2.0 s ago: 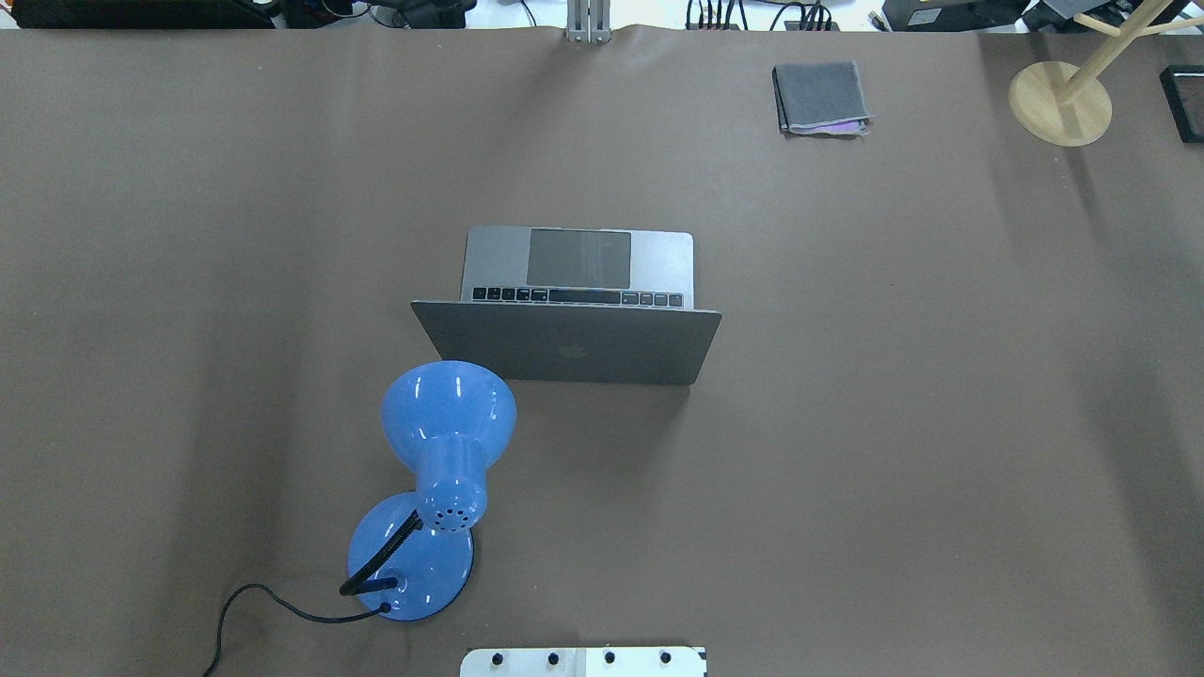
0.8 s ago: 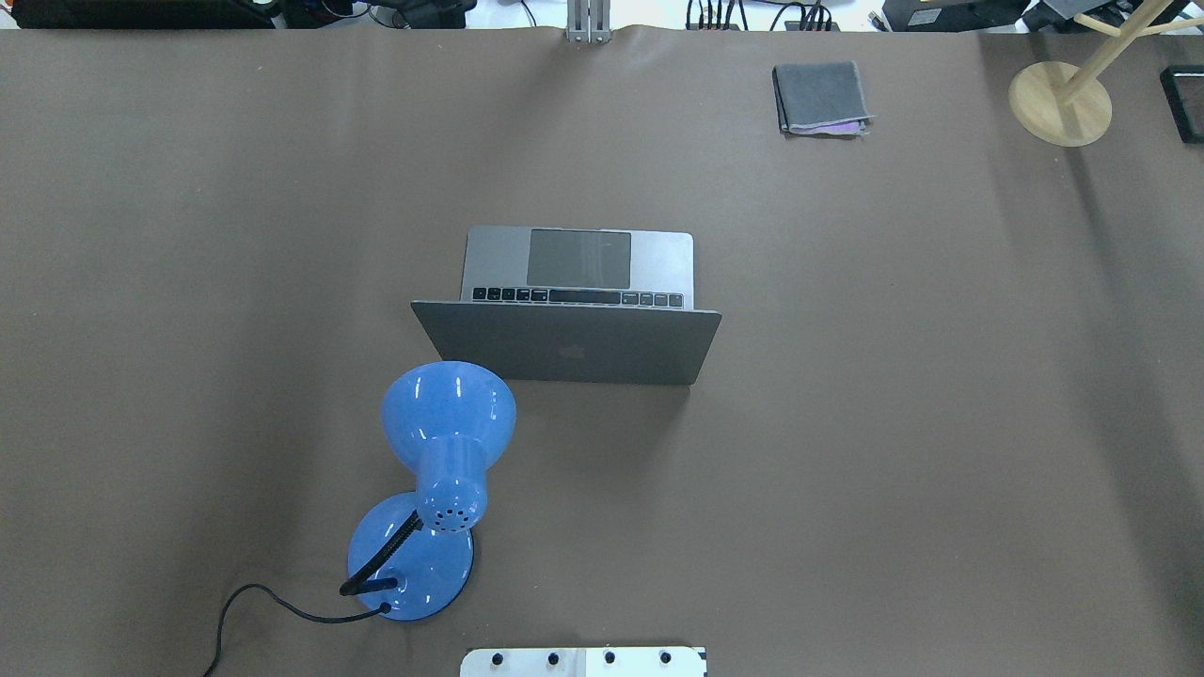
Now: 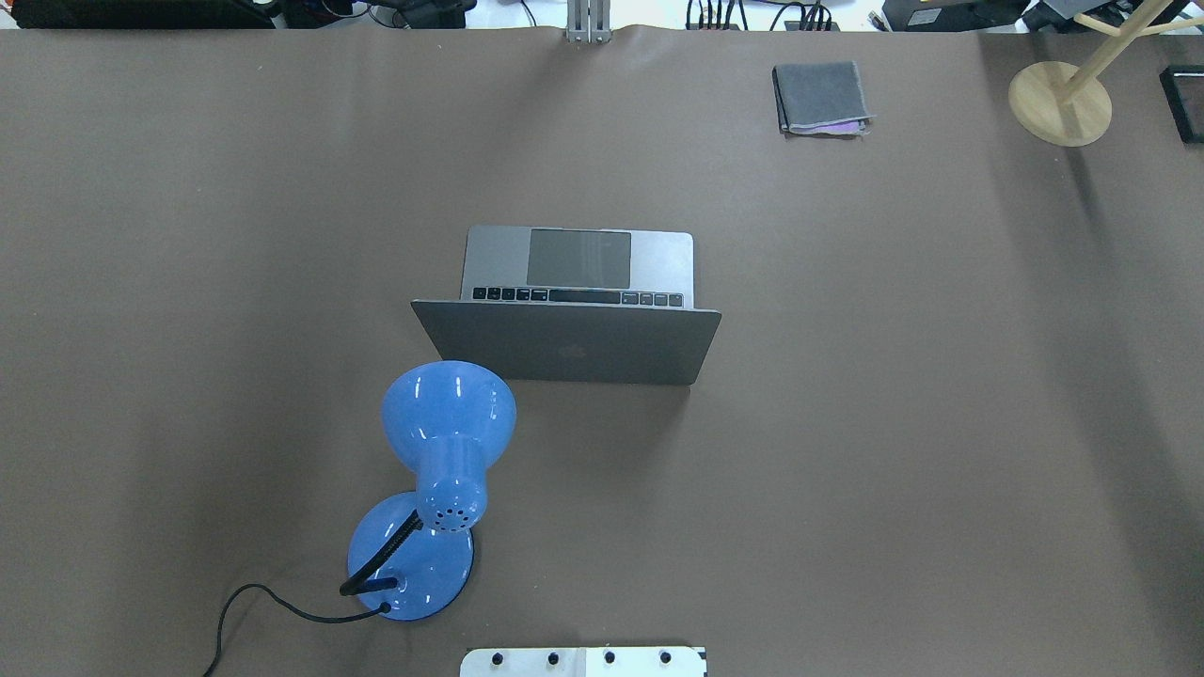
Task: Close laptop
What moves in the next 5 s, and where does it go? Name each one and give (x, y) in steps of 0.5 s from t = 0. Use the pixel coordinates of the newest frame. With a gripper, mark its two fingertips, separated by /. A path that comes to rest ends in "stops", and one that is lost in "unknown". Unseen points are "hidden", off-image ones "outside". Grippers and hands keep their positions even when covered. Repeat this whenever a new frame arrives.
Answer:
robot's left gripper: outside outside (39, 181)/(85, 195) (212, 254)/(261, 256) (293, 301)/(339, 301) (361, 326)/(363, 326) (388, 343)/(388, 343) (414, 344)/(414, 344) (432, 345)/(432, 345) (442, 340)/(442, 340) (456, 327)/(456, 327)
robot's right gripper: outside outside (1064, 308)/(1140, 318) (916, 358)/(1002, 377) (790, 404)/(877, 420) (788, 437)/(797, 438) (738, 427)/(738, 427) (701, 403)/(701, 403) (681, 366)/(681, 366) (666, 334)/(666, 334) (662, 309)/(662, 309)

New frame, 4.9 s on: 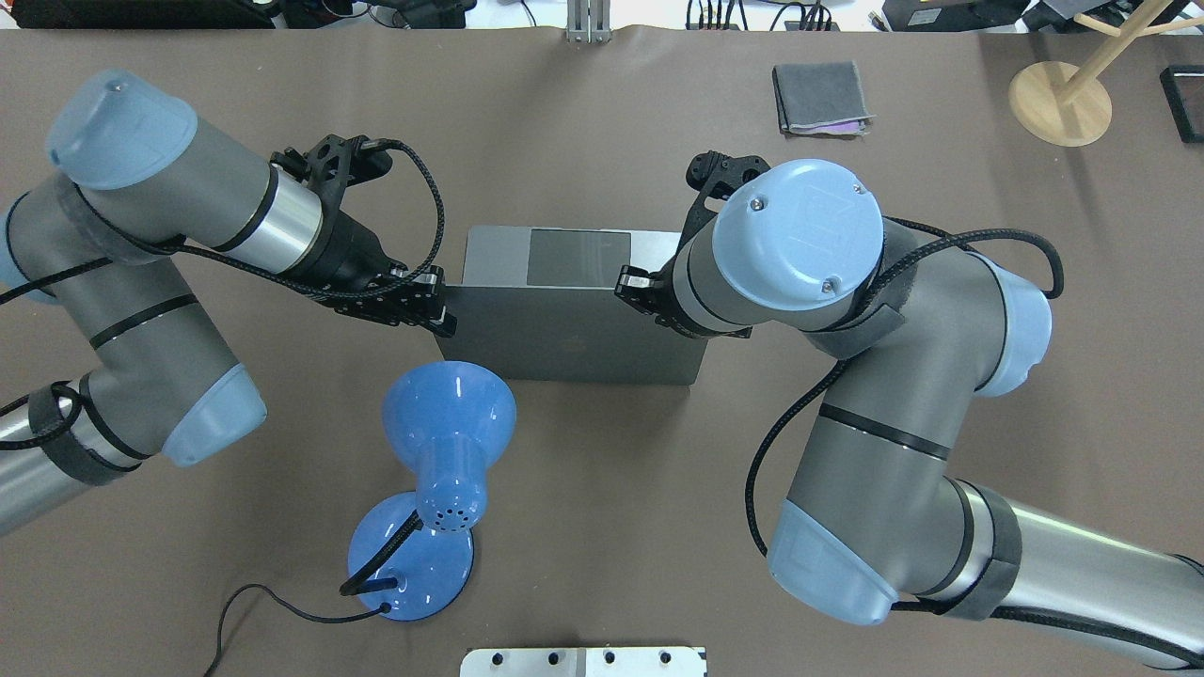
robot's left gripper: (452, 330)/(452, 330) (468, 295)/(468, 295) (476, 262)/(476, 262) (483, 239)/(483, 239) (477, 224)/(477, 224) (472, 221)/(472, 221) (474, 240)/(474, 240) (474, 228)/(474, 228) (399, 175)/(399, 175) (140, 122)/(201, 145) outside
robot's right gripper: (663, 316)/(663, 316) (663, 281)/(663, 281) (652, 257)/(652, 257) (650, 254)/(650, 254) (654, 253)/(654, 253) (657, 254)/(657, 254) (661, 257)/(661, 257) (668, 233)/(668, 233) (786, 198)/(787, 198) (923, 182)/(964, 185) (1170, 214)/outside

